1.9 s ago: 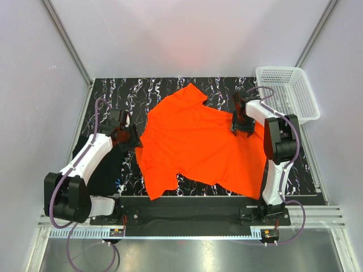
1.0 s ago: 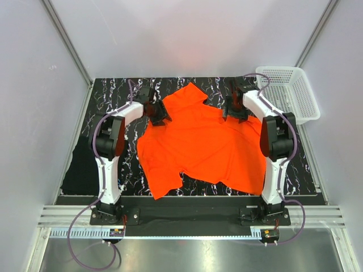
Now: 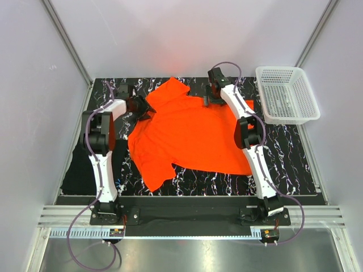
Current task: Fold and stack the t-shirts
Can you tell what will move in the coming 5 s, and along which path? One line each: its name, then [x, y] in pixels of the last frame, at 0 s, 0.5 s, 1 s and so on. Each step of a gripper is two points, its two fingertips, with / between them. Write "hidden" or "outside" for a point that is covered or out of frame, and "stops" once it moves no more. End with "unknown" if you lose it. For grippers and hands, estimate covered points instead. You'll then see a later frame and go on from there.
robot's left gripper: [150, 117]/[155, 112] [143, 109]/[150, 105] [147, 160]/[155, 159] [142, 175]/[148, 173] [144, 190]/[149, 187] [146, 189]/[152, 186] [150, 187]/[150, 187] [152, 178]/[152, 178] [152, 175]/[152, 175] [153, 168]/[153, 168] [150, 167]/[150, 167]
robot's right gripper: [208, 107]/[221, 106] [221, 100]/[238, 100] [226, 150]/[244, 154] [223, 151]/[240, 159] [235, 153]/[248, 163] [239, 154]/[252, 165] [250, 163]/[258, 177] [254, 170]/[257, 176] [254, 171]/[256, 175] [254, 173]/[255, 175] [256, 173]/[256, 173]

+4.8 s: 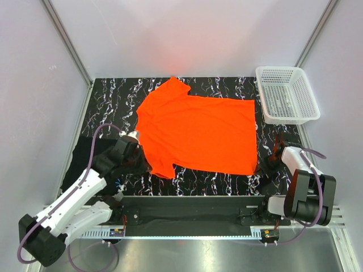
orange t-shirt: [191, 131] [192, 131] [194, 129] [194, 127] [194, 124] [195, 122] stops
robot's left gripper: [151, 168]/[151, 168] [149, 168]/[149, 168] [154, 151]/[154, 151] [148, 124]/[148, 124] [147, 114]/[147, 114] [150, 111]/[150, 111] [151, 107]/[151, 107] [149, 105]/[149, 105] [146, 108]/[151, 106] [135, 130]/[143, 128] [136, 150]/[146, 146]
robot's right gripper: [256, 174]/[256, 174] [258, 172]/[258, 172] [261, 162]/[261, 162] [261, 148]/[261, 148] [258, 144]/[258, 144] [258, 140]/[258, 140] [258, 140]/[258, 140] [257, 137]/[257, 137] [255, 134]/[258, 136] [257, 135]/[264, 142] [249, 146]/[257, 155]

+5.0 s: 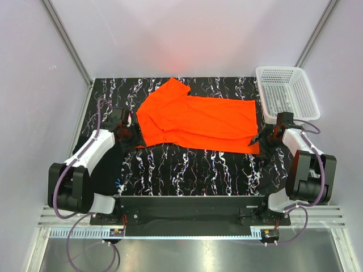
orange t-shirt: [193, 121] [193, 121] [193, 121] [194, 120] [196, 123] [199, 129] [199, 133] stops
robot's left gripper: [136, 150]/[145, 146] [132, 149]/[141, 144] [132, 149]/[142, 144] [135, 144]/[137, 143] [136, 142]/[136, 142] [135, 157]/[135, 157] [132, 157]/[138, 153] [137, 159]/[141, 157] [136, 155]/[141, 152] [153, 152]/[160, 150] [166, 146]/[173, 144]
robot's right gripper: [249, 145]/[257, 155] [251, 145]/[259, 154] [252, 145]/[259, 155] [251, 146]/[259, 156] [258, 152]/[258, 152] [268, 160]/[268, 160] [266, 149]/[275, 157] [226, 143]/[234, 146] [239, 137]/[250, 142] [245, 143]/[257, 149] [244, 143]/[256, 150]

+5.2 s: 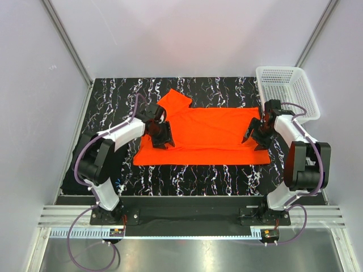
robot's left gripper: [166, 148]/[174, 145] [173, 141]/[173, 141] [178, 134]/[178, 134] [182, 132]/[184, 132] [190, 131]/[193, 131] [166, 130]/[173, 130] [148, 151]/[154, 148] [146, 151]/[152, 147] [145, 155]/[150, 152] [142, 157]/[148, 154] [141, 150]/[147, 147]
robot's right gripper: [243, 143]/[254, 149] [242, 143]/[254, 149] [242, 142]/[254, 149] [242, 142]/[253, 149] [241, 142]/[253, 150] [231, 137]/[241, 143] [187, 129]/[195, 131] [180, 135]/[185, 135] [185, 132]/[185, 132] [188, 136]/[194, 137] [219, 131]/[231, 132]

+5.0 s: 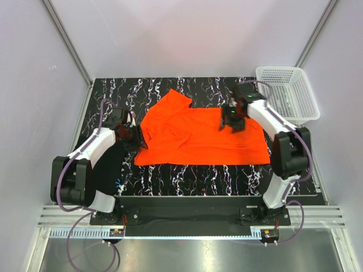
orange t-shirt: [199, 133] [199, 133] [199, 135] [199, 135] [198, 136] [196, 138] [195, 140] stops
robot's left gripper: [141, 150]/[147, 147] [142, 158]/[148, 156] [138, 162]/[145, 160] [139, 154]/[146, 152] [141, 162]/[147, 158] [135, 166]/[141, 161] [128, 148]/[135, 143] [132, 116]/[138, 113] [135, 112]/[144, 109] [138, 113]/[146, 110] [139, 115]/[147, 111]
robot's right gripper: [220, 131]/[231, 132] [252, 154]/[256, 155] [259, 163]/[263, 165] [255, 149]/[263, 155] [252, 159]/[260, 165] [244, 161]/[257, 174] [252, 138]/[267, 150] [255, 119]/[260, 122] [239, 110]/[244, 115] [240, 114]/[244, 118] [240, 114]/[243, 118]

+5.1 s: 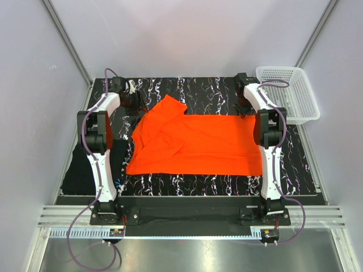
orange t-shirt: [194, 142] [194, 141] [194, 141] [194, 141] [194, 141] [194, 143] [195, 147] [195, 150] stops
robot's left gripper: [139, 115]/[148, 111] [142, 115]/[150, 112] [142, 116]/[150, 113] [147, 114]/[147, 114] [147, 113]/[147, 113] [144, 115]/[144, 115] [140, 117]/[140, 117] [138, 127]/[138, 127] [136, 131]/[136, 131] [136, 138]/[136, 138] [125, 140]/[137, 137]
robot's right gripper: [239, 114]/[243, 118] [241, 116]/[242, 117] [242, 117]/[242, 117] [242, 117]/[242, 117] [242, 120]/[242, 120] [245, 122]/[245, 122] [248, 129]/[248, 129] [249, 138]/[249, 138] [250, 141]/[250, 141] [250, 145]/[250, 145] [246, 146]/[254, 150]

